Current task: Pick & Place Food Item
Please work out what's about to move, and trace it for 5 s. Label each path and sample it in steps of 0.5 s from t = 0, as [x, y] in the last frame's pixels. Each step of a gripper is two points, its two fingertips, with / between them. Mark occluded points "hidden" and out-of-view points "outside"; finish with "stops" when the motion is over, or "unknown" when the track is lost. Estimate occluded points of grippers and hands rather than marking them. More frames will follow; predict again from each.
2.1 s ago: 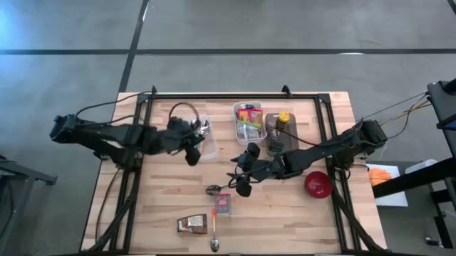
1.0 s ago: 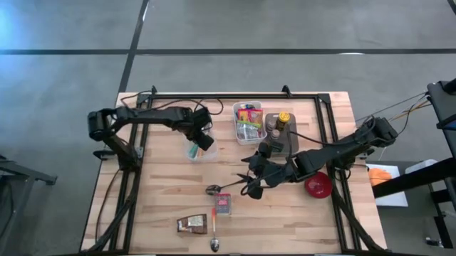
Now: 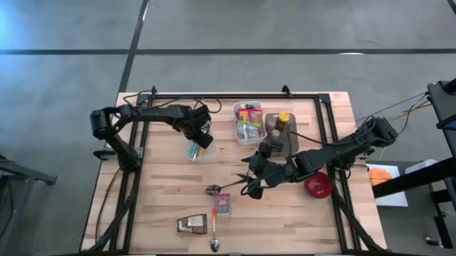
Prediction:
robot's left gripper: [198, 140]/[199, 141] [199, 140]/[200, 141] [199, 139]/[201, 140] [199, 139]/[201, 140] [202, 137]/[203, 138] [202, 138]/[202, 138] [196, 144]/[197, 144] [196, 143]/[198, 144] [194, 142]/[200, 145] [194, 142]/[201, 148] [188, 169]/[191, 179]

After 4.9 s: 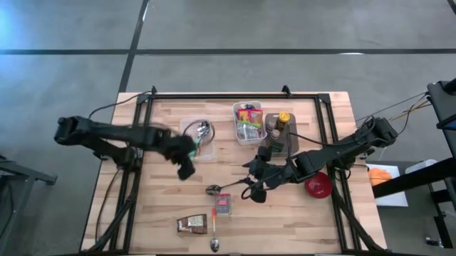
brown food pouch: [192, 224] [192, 224] [192, 224] [192, 223] [196, 220] [202, 217] [208, 214] [213, 210] [216, 202] [218, 194] [244, 164]
robot's left gripper: [190, 160]/[194, 169] [178, 204]/[178, 215] [182, 220]/[182, 232] [181, 217]/[181, 228] [181, 222]/[180, 225] [205, 220]/[204, 222] [211, 211]/[211, 214] [213, 210]/[212, 213] [215, 206]/[213, 215] [214, 188]/[214, 205] [201, 163]/[204, 181]
robot's right gripper: [240, 180]/[243, 167] [240, 180]/[243, 167] [240, 180]/[243, 167] [240, 181]/[243, 167] [241, 184]/[243, 171] [235, 208]/[232, 193] [226, 220]/[223, 209] [220, 217]/[219, 214] [217, 205]/[217, 204] [223, 193]/[223, 193] [244, 155]/[244, 155]

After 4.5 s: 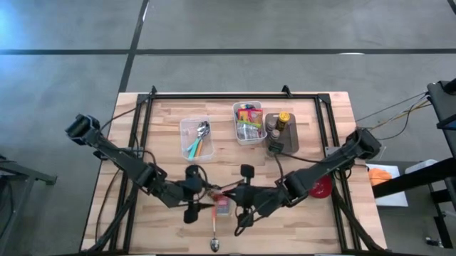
brown food pouch: [218, 194] [244, 164] [270, 135] [280, 129] [283, 128] [285, 128] [286, 132] [286, 136] [286, 138] [285, 140] hidden
robot's left gripper: [214, 188]/[214, 205] [201, 163]/[204, 181] [196, 157]/[200, 175] [195, 157]/[199, 174] [194, 157]/[199, 174] [194, 157]/[199, 174] [194, 157]/[199, 174] [194, 157]/[199, 174] [194, 157]/[199, 174] [195, 158]/[199, 174] [210, 163]/[211, 182]
robot's right gripper: [223, 193]/[223, 193] [244, 155]/[244, 155] [280, 131]/[280, 131] [288, 133]/[288, 132] [288, 127]/[288, 127] [291, 127]/[291, 127] [289, 131]/[289, 131] [287, 136]/[287, 136] [286, 138]/[286, 138] [280, 140]/[286, 137] [278, 135]/[285, 131]

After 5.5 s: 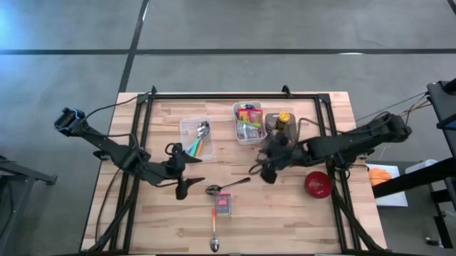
dark metal spoon: [227, 186] [227, 186] [227, 186] [227, 186] [226, 185] [226, 183] [226, 181] [230, 176] stops
robot's right gripper: [256, 160]/[260, 152] [244, 177]/[244, 167] [241, 187]/[240, 178] [235, 187]/[235, 184] [236, 184]/[236, 181] [237, 187]/[237, 181] [236, 182]/[236, 181] [239, 172]/[239, 172] [243, 172]/[243, 172] [242, 177]/[244, 170] [235, 176]/[236, 172]

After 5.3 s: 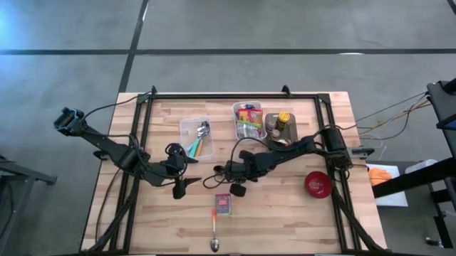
dark metal spoon: [231, 178] [230, 168] [223, 167] [216, 166] [212, 168] [211, 170] [209, 169] [208, 170] [208, 171] [206, 162] [200, 146]
robot's left gripper: [199, 162]/[201, 178] [199, 161]/[202, 177] [199, 149]/[206, 163] [209, 149]/[218, 164] [218, 162]/[221, 178] [219, 165]/[221, 180] [218, 160]/[222, 182] [220, 168]/[221, 175] [220, 174]/[220, 174] [215, 170]/[215, 170] [206, 157]/[206, 157]
robot's right gripper: [236, 174]/[236, 174] [235, 166]/[235, 166] [227, 153]/[227, 153] [210, 158]/[210, 158] [208, 168]/[208, 167] [208, 169]/[208, 169] [207, 171]/[207, 171] [207, 174]/[207, 174] [207, 176]/[207, 175] [210, 168]/[210, 168] [220, 158]/[221, 157]

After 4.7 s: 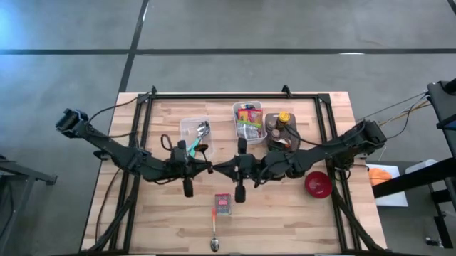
dark metal spoon: [204, 156] [197, 139] [197, 138] [197, 139] [195, 140] stops
robot's left gripper: [211, 165]/[211, 165] [200, 147]/[200, 147] [197, 140]/[197, 140] [196, 145]/[196, 145] [194, 145]/[194, 145] [192, 147]/[192, 147] [189, 149]/[189, 149] [191, 150]/[191, 150] [190, 148]/[194, 150] [191, 145]/[198, 149] [191, 145]/[198, 150]
robot's right gripper: [212, 167]/[212, 166] [231, 160]/[231, 160] [245, 167]/[245, 166] [252, 167]/[252, 167] [256, 165]/[256, 165] stops

